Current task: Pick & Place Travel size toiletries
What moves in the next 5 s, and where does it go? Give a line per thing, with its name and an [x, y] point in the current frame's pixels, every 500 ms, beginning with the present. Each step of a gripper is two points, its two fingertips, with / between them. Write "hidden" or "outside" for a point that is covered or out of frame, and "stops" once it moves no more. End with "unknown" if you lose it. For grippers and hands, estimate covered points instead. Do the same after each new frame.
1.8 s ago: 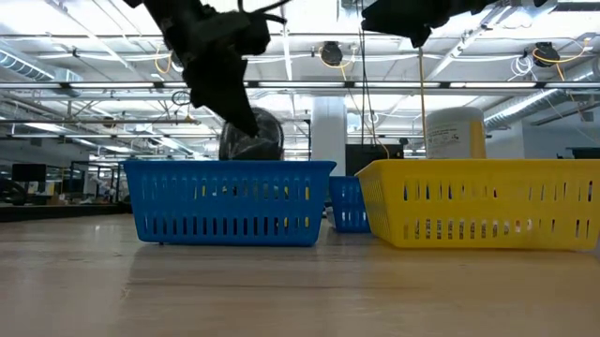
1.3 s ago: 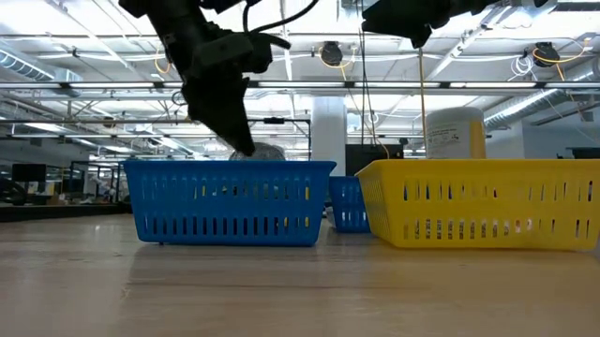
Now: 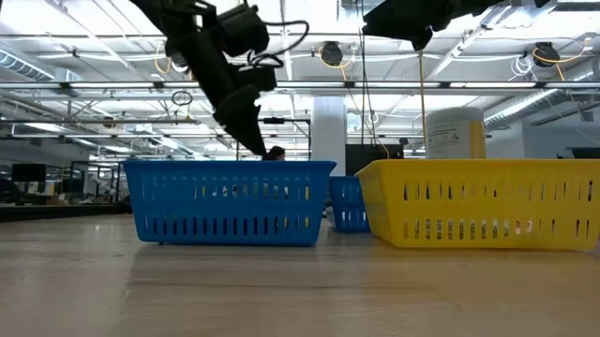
dark grey bottle: hidden hidden hidden hidden hidden hidden [233, 95] [227, 60] [235, 115] hidden hidden
robot's left gripper: [262, 156]/[265, 156] [275, 182]/[276, 185] [278, 209]/[277, 215] [276, 215]/[276, 219] [279, 199]/[280, 201] [274, 129]/[273, 124] [243, 109]/[238, 98] [240, 81]/[235, 64] [247, 133]/[245, 123] [251, 132]/[249, 106] [267, 139]/[276, 130]
robot's right gripper: [366, 24]/[365, 31] [368, 30]/[367, 36] [368, 40]/[367, 46] [368, 41]/[367, 47] [368, 42]/[367, 48] [369, 44]/[368, 50] [370, 46]/[369, 52] [370, 46]/[370, 54] [372, 52]/[371, 59] stops

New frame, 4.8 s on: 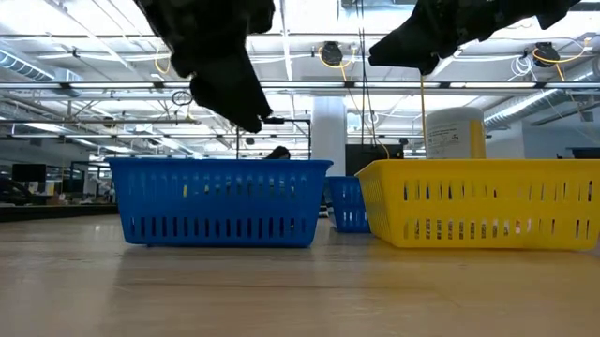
small dark navy tube: hidden hidden hidden hidden hidden hidden hidden hidden [268, 138] [294, 72] [312, 30]
robot's left gripper: [263, 132]/[269, 116] [268, 149]/[280, 147] [262, 161]/[270, 162] [261, 166]/[268, 166] [269, 185]/[272, 189] [269, 201]/[271, 207] [266, 209]/[267, 214] [268, 210]/[268, 210] [271, 155]/[271, 155] [299, 64]/[300, 63] [316, 24]/[316, 24]
robot's right gripper: [373, 55]/[372, 61] [376, 62]/[375, 67] [376, 62]/[375, 68] [376, 63]/[375, 68] [376, 62]/[375, 68] [378, 69]/[377, 74] [377, 70]/[376, 75] [377, 70]/[376, 75] [375, 68]/[374, 74] [364, 39]/[365, 47] [364, 21]/[363, 31]

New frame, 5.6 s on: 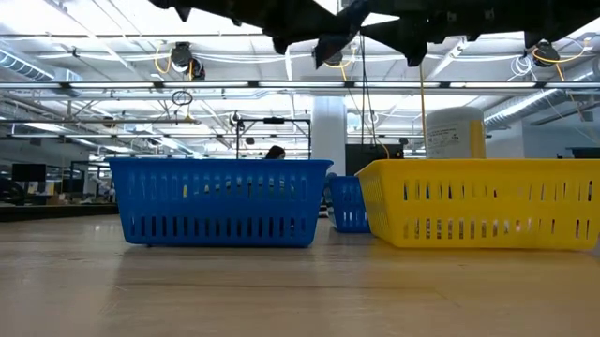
small dark navy tube: [341, 33] [347, 39] [353, 46] [358, 55] [362, 64] [369, 89] [383, 116] hidden hidden hidden hidden
robot's left gripper: [346, 28]/[347, 27] [364, 33]/[364, 32] [363, 35]/[364, 33] [360, 39]/[365, 29] [355, 58]/[365, 37] [335, 62]/[353, 54] [331, 65]/[350, 59] [331, 65]/[349, 60] [315, 92]/[332, 90] [283, 146]/[297, 145] [239, 174]/[255, 173]
robot's right gripper: [366, 9]/[362, 29] [366, 9]/[362, 26] [366, 18]/[363, 28] [366, 24]/[364, 33] [365, 29]/[364, 38] [365, 41]/[365, 50] [386, 100]/[387, 107] [390, 90]/[391, 110] [388, 83]/[389, 103] stops

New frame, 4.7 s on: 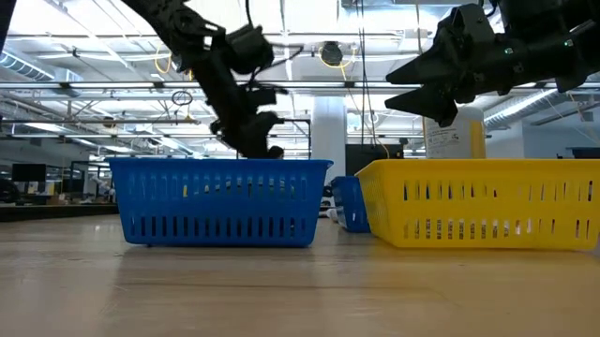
dark tube with white lettering: hidden hidden hidden hidden hidden hidden hidden hidden hidden [324, 88] [347, 49]
robot's left gripper: [256, 163]/[269, 166] [240, 175]/[256, 171] [247, 169]/[259, 168] [253, 186]/[257, 189] [264, 188]/[264, 192] [262, 209]/[262, 213] [262, 217]/[261, 220] [258, 214]/[258, 216] [276, 158]/[277, 160] [306, 94]/[307, 99] [326, 60]/[329, 65]
robot's right gripper: [390, 81]/[388, 102] [390, 82]/[388, 102] [389, 82]/[388, 102] [389, 76]/[387, 97] [389, 77]/[387, 97] [389, 81]/[388, 100] [389, 80]/[388, 99] [389, 80]/[388, 99] [388, 74]/[387, 95] [385, 49]/[383, 78] [384, 39]/[383, 69]

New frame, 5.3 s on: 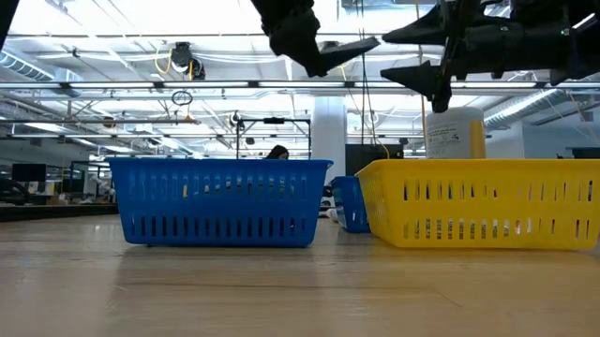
dark tube with white lettering: [344, 53] [353, 49] [367, 68] [373, 78] [371, 77] [369, 75] [370, 77] [371, 117] [388, 141] [390, 143] hidden
robot's left gripper: [320, 68]/[323, 73] [330, 66]/[333, 71] [344, 66]/[349, 71] [342, 89]/[345, 97] [342, 77]/[347, 85] [344, 80]/[349, 87] [341, 74]/[352, 93] [322, 68]/[332, 91] [320, 79]/[330, 98] [321, 82]/[331, 100] [320, 84]/[331, 102]
robot's right gripper: [384, 40]/[383, 70] [384, 37]/[382, 67] [384, 31]/[382, 51] [383, 56]/[383, 59] [383, 61]/[384, 74] [383, 62]/[383, 69] [384, 73]/[384, 73] [393, 105]/[393, 105] [411, 127]/[411, 127] [413, 128]/[413, 131] [414, 126]/[412, 134]

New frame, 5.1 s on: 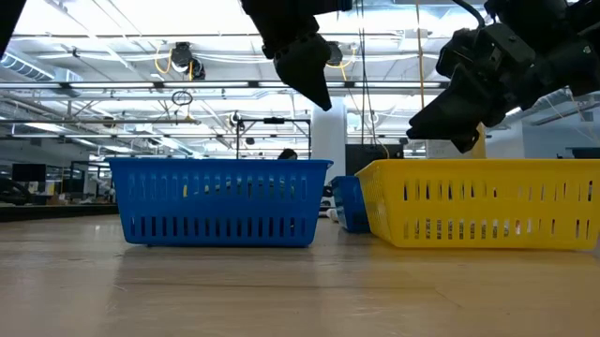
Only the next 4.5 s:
small light grey tube: hidden hidden hidden hidden hidden hidden hidden hidden [278, 112] [293, 64]
robot's left gripper: [317, 88]/[328, 105] [277, 145]/[281, 153] [258, 167]/[260, 171] [246, 191]/[248, 197] [244, 203]/[243, 209] [236, 212]/[236, 217] [238, 214]/[238, 215] [241, 199]/[241, 199] [263, 118]/[263, 118] [274, 75]/[275, 76]
robot's right gripper: [414, 125]/[412, 134] [409, 114]/[407, 123] [410, 115]/[407, 124] [410, 115]/[407, 123] [409, 113]/[406, 121] [408, 110]/[405, 118] [408, 110]/[405, 118] [408, 110]/[405, 118] [401, 88]/[398, 99] [393, 48]/[390, 61]

